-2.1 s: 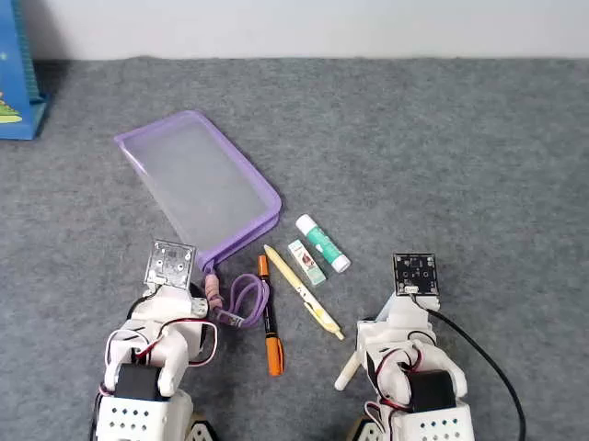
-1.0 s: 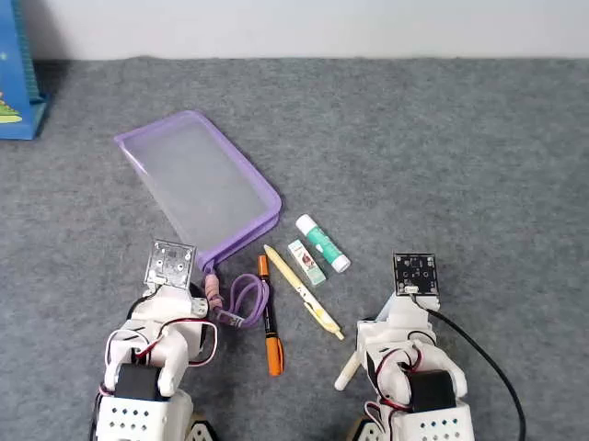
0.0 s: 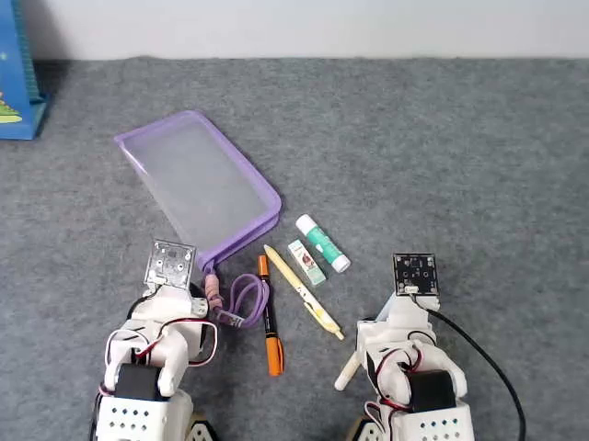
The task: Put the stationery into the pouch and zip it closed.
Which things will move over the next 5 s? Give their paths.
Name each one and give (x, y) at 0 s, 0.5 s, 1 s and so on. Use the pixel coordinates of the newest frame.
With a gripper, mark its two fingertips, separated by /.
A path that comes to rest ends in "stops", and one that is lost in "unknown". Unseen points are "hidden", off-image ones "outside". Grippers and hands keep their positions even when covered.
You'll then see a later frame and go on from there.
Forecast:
white and cream pen: (370, 336) (370, 336) (385, 335) stops
left gripper: (181, 299)/(192, 300) (158, 300)/(168, 300) (127, 302)/(137, 302) (123, 304)/(133, 304) (118, 306)/(128, 306) (113, 308)/(123, 307) (111, 309)/(121, 308) (111, 309)/(121, 308) (111, 309)/(121, 308) (121, 297)/(135, 295) (133, 283)/(159, 281)
right gripper: (379, 323)/(389, 322) (379, 323)/(389, 322) (398, 322)/(408, 318) (374, 294)/(386, 288) (310, 290)/(328, 278) (246, 286)/(270, 268) (218, 296)/(245, 276) (215, 302)/(239, 282) (219, 298)/(230, 288) (220, 293)/(230, 284) (221, 291)/(231, 282)

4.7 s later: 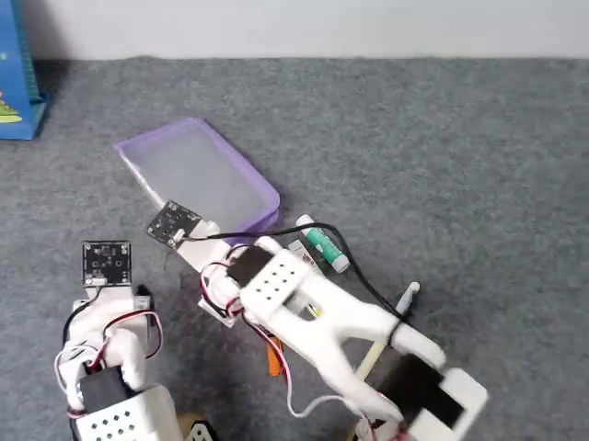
purple mesh zipper pouch: (200, 186) (200, 188) (200, 190) (199, 193) (199, 196) (200, 198) (202, 205) (200, 209) (198, 213) (195, 214) (192, 216)
left gripper: (127, 289)/(144, 287) (137, 279)/(169, 277) (148, 269)/(194, 267) (150, 262)/(199, 262) (151, 257)/(199, 258) (156, 263)/(199, 264) (160, 265)/(175, 267) (150, 266)/(163, 268) (142, 267)/(153, 269) (139, 267)/(150, 269) (136, 267)/(147, 269)
right gripper: (220, 292)/(230, 283) (222, 291)/(232, 282) (223, 290)/(233, 280) (222, 292)/(233, 283) (221, 296)/(231, 287) (219, 304)/(229, 295) (221, 310)/(231, 300) (261, 277)/(270, 268) (300, 248)/(309, 239) (321, 243)/(335, 232) (330, 248)/(354, 232)

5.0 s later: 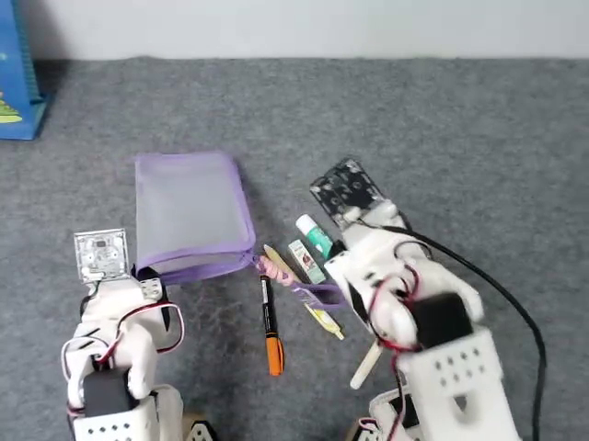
purple mesh zipper pouch: (192, 216) (193, 224) (195, 218) (195, 210) (193, 212) (195, 211) (196, 210) (197, 210) (198, 208) (201, 208) (207, 209)
green and white glue stick: (323, 243) (323, 243) (323, 243) (323, 243) (323, 243) (324, 249) (337, 260) (343, 251) (315, 223) (276, 200) (222, 186)
left gripper: (136, 267)/(147, 269) (132, 254)/(143, 255) (133, 243)/(144, 244) (133, 233)/(143, 234) (131, 229)/(141, 229) (136, 230)/(146, 230) (138, 231)/(148, 231) (138, 230)/(149, 230) (134, 222)/(145, 221) (134, 217)/(145, 215) (139, 218)/(151, 216)
right gripper: (330, 248)/(354, 232) (332, 247)/(356, 232) (329, 246)/(354, 232) (322, 246)/(347, 233) (313, 250)/(338, 235) (312, 255)/(334, 243) (328, 259)/(343, 251) (332, 251)/(350, 243) (303, 230)/(327, 220) (263, 210)/(291, 198) (209, 192)/(235, 177)

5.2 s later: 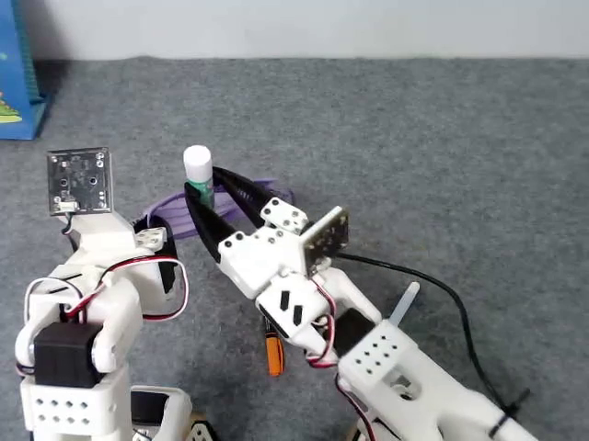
purple mesh zipper pouch: (209, 209) (209, 211) (201, 210) (195, 210) stops
green and white glue stick: (201, 180) (210, 210) (193, 212) (182, 213) stops
small mint and white eraser: hidden hidden hidden (306, 264) hidden hidden hidden (307, 217) (225, 221) (193, 196) (187, 192)
left gripper: (142, 219)/(153, 217) (142, 219)/(153, 217) (131, 219)/(142, 217) (125, 221)/(136, 219) stops
right gripper: (187, 185)/(213, 169) (191, 182)/(225, 155) (260, 220)/(294, 204) (299, 252)/(329, 240) (295, 265)/(320, 252) (307, 261)/(324, 253) (324, 237)/(342, 231) (295, 223)/(319, 215) (214, 231)/(238, 216) (182, 205)/(206, 188) (175, 198)/(197, 183)

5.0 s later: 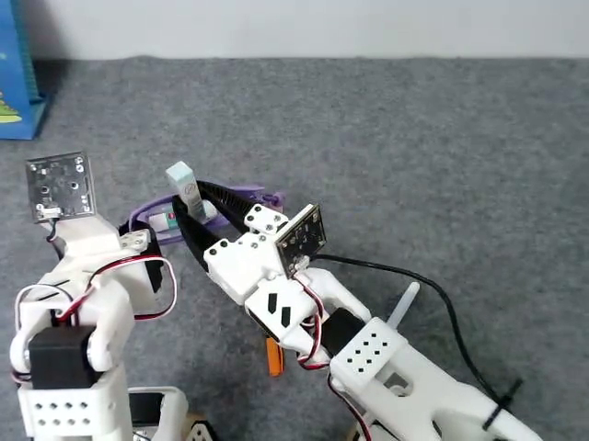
purple mesh zipper pouch: (196, 213) (196, 214) (196, 214) (202, 213) (209, 212) (211, 214) (211, 214) (211, 214) (200, 205) (191, 206) (176, 208)
green and white glue stick: (183, 216) (183, 216) (183, 216) (184, 216) (185, 216) (186, 216) (186, 216) (186, 216) (175, 219) (173, 219) (168, 220)
small mint and white eraser: (187, 192) (188, 193) (190, 195) (195, 194) (200, 194) (208, 196) (208, 197) (208, 198) (179, 206) (175, 207) (168, 207)
left gripper: (126, 223)/(137, 221) (126, 223)/(137, 221) (125, 223)/(136, 221) (131, 222)/(143, 220) (138, 221)/(149, 219) (140, 220)/(151, 219) (140, 220)/(151, 219) (140, 220)/(151, 219) (133, 220)/(144, 219) (122, 221)/(133, 220) (105, 224)/(116, 221)
right gripper: (175, 198)/(197, 183) (175, 197)/(198, 181) (176, 197)/(200, 180) (180, 196)/(205, 179) (185, 195)/(211, 178) (194, 200)/(219, 175) (214, 210)/(236, 186) (218, 227)/(225, 223) (207, 193)/(214, 188) (270, 231)/(275, 226) (283, 267)/(297, 257)

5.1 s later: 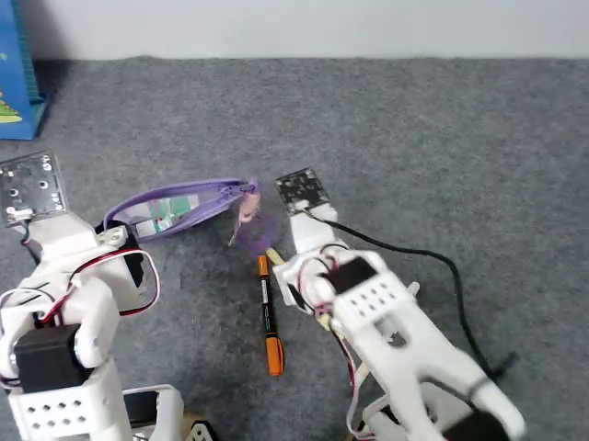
purple mesh zipper pouch: (173, 209) (172, 210) (173, 210) (179, 211) (185, 211) (185, 211) (185, 211) (185, 210) (185, 213) (177, 214) (176, 214)
yellow pen: (304, 292) (306, 294) (313, 295) (320, 275) (283, 230) (226, 188) (203, 163) (199, 184) (188, 222) (183, 223) (182, 223)
left gripper: (101, 224)/(112, 221) (100, 226)/(111, 223) (100, 226)/(111, 223) (107, 225)/(118, 222) (114, 224)/(125, 221) (114, 224)/(125, 221) (114, 225)/(125, 222) (115, 226)/(126, 223) (114, 226)/(125, 223) (106, 228)/(117, 225) (104, 228)/(115, 225)
right gripper: (286, 274)/(302, 263) (291, 286)/(309, 275) (298, 281)/(310, 274) (303, 254)/(317, 247) (267, 206)/(283, 199) (214, 166)/(233, 158) (195, 150)/(219, 140) (204, 168)/(234, 158) (246, 213)/(274, 198) (267, 276)/(296, 263) (262, 297)/(290, 282)

